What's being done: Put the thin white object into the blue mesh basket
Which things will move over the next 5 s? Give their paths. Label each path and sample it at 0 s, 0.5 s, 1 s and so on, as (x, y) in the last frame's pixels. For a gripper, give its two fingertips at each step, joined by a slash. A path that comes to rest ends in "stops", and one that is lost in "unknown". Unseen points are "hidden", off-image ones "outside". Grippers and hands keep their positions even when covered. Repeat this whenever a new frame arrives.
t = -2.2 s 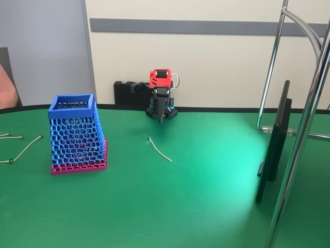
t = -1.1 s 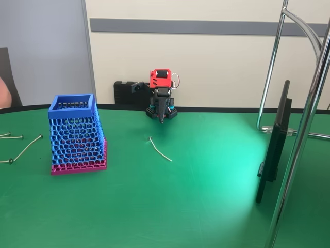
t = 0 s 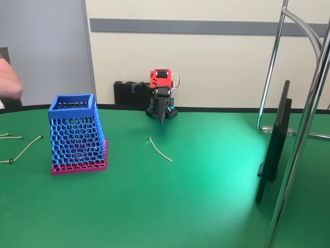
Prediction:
gripper: (162, 124)/(162, 124) (162, 124)/(162, 124) (162, 124)/(162, 124) (162, 124)/(162, 124) (162, 126)/(162, 126) (154, 125)/(154, 125) (154, 129)/(154, 129) (151, 135)/(147, 135) (153, 137)/(147, 139) (153, 140)/(148, 141) (152, 141)/(148, 143)

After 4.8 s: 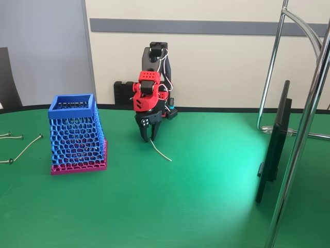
white wick with metal tab: (159, 150) (162, 150) (161, 149) (147, 129) (116, 79) (87, 57) (65, 65) (62, 84) (77, 100) (84, 115) (85, 128)
gripper: (152, 141)/(148, 143) (152, 142)/(150, 142) (151, 141)/(151, 141) (138, 127)/(138, 127) (103, 84)/(103, 84) (71, 52)/(71, 51) (49, 37)/(49, 37) (53, 75)/(53, 75) (63, 90)/(65, 88) (87, 99)/(94, 96) (121, 96)/(127, 91)

